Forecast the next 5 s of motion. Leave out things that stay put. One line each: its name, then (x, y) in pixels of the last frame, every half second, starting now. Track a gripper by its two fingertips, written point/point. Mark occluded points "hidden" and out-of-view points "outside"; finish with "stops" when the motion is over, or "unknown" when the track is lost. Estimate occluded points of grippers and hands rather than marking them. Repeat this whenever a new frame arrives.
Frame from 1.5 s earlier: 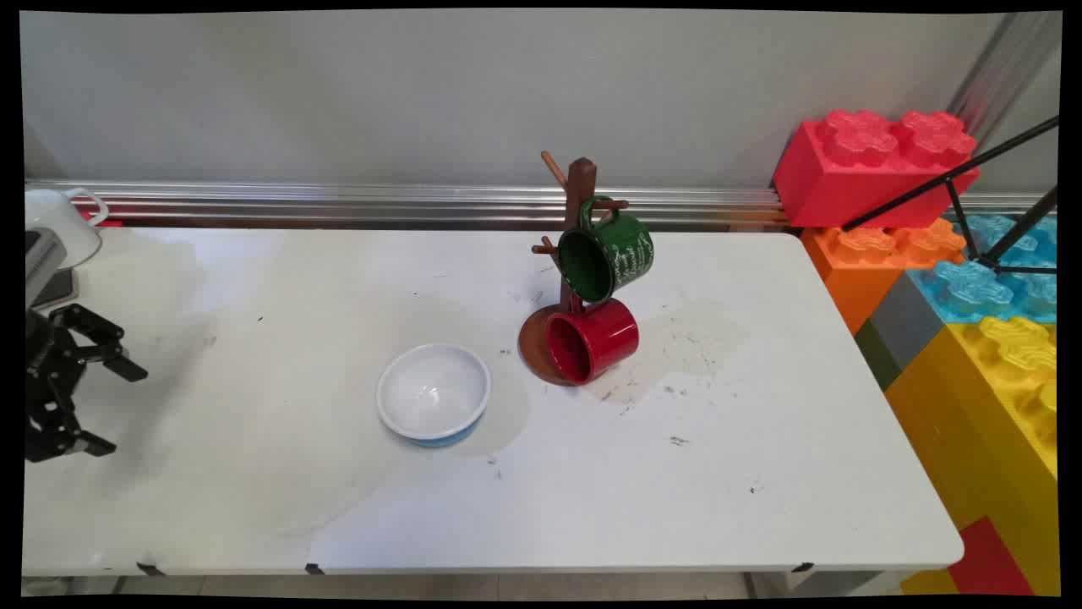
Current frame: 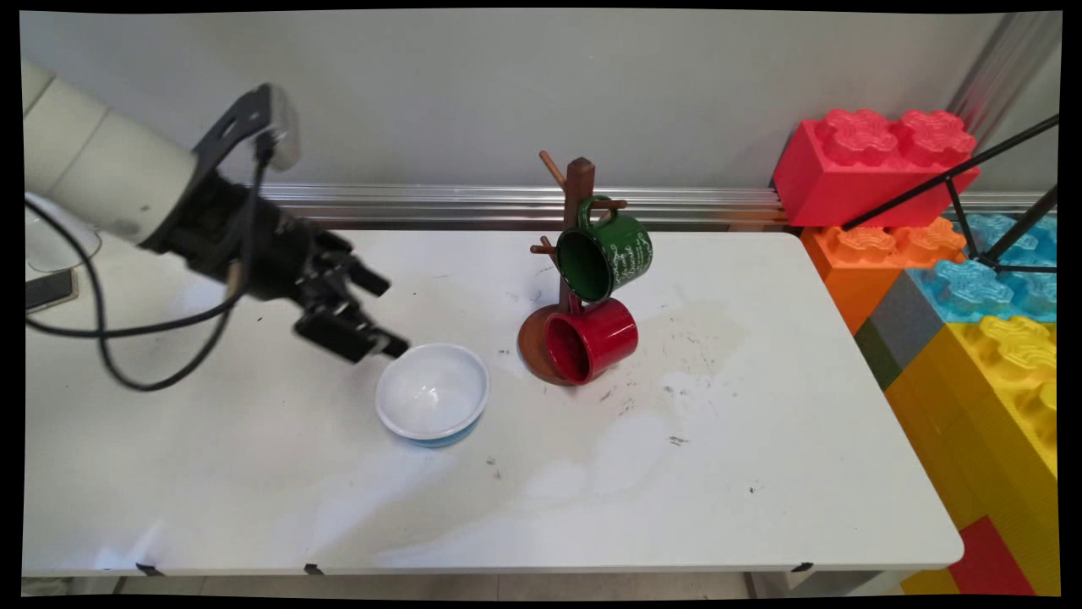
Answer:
black two-finger gripper: (406, 348)/(387, 288) (474, 323)/(453, 279) (542, 297)/(519, 271) (602, 276)/(574, 264) (626, 276)/(589, 265) (650, 276)/(604, 267) (664, 270)/(614, 264) (671, 260)/(620, 258) (663, 257)/(615, 255) (637, 256)/(622, 256) (627, 259)/(620, 257)

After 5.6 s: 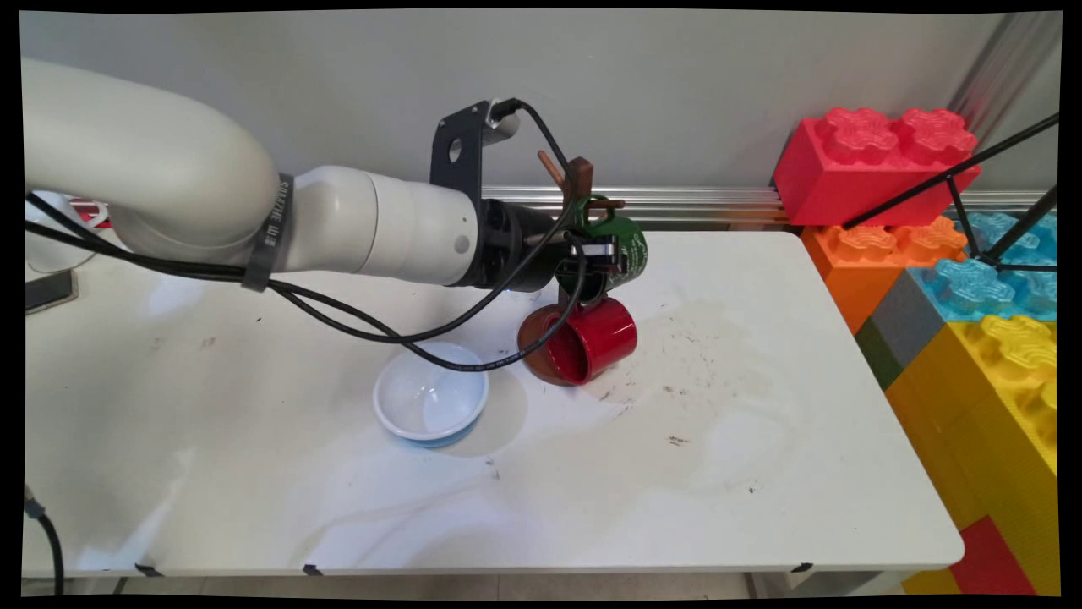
green mug with white lettering: (600, 255) (610, 244) (620, 247) (652, 255) (672, 273) (655, 292) (619, 303) (580, 312) (558, 322) (533, 327) (474, 317)
black two-finger gripper: (627, 257)/(620, 255) (635, 246)/(628, 246) (646, 252)/(639, 250) (678, 262)/(671, 260) (697, 281)/(689, 280) (677, 306)/(669, 302) (635, 326)/(629, 320) (590, 343)/(586, 336) (564, 357)/(561, 348) (534, 366)/(533, 355) (470, 353)/(471, 343)

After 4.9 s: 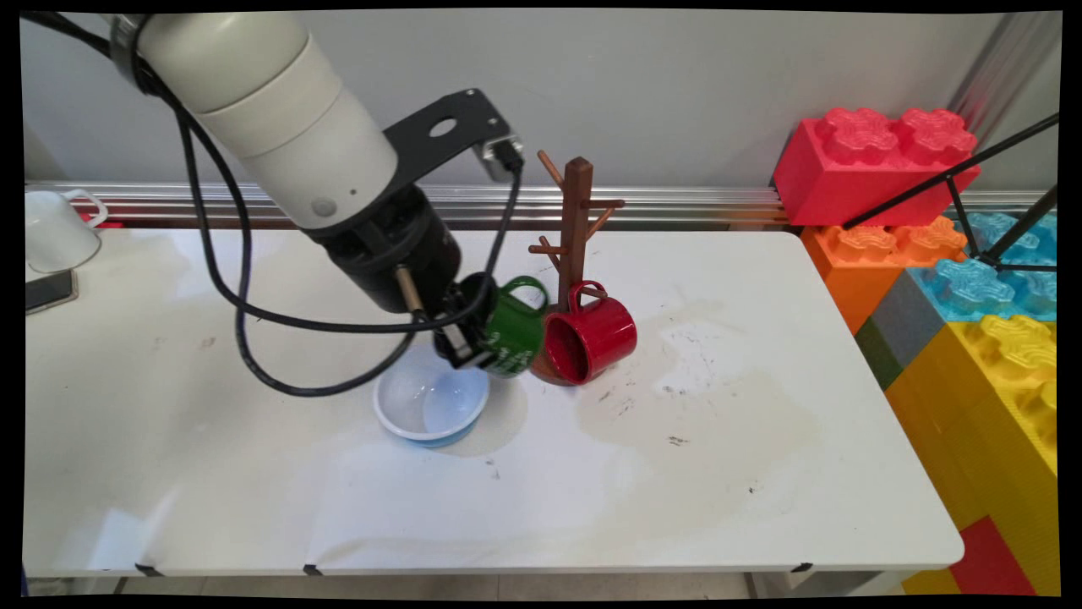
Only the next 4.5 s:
green mug with white lettering: (492, 323) (426, 301) (385, 271) (373, 252) (393, 270) (411, 293) (416, 302) (416, 310) stops
black two-finger gripper: (490, 360)/(490, 350) (416, 333)/(417, 325) (373, 299)/(377, 290) (362, 279)/(365, 270) (385, 296)/(387, 287) (406, 317)/(408, 308) (411, 324)/(413, 316) (412, 332)/(414, 324) (414, 338)/(415, 321) (415, 343)/(417, 313)

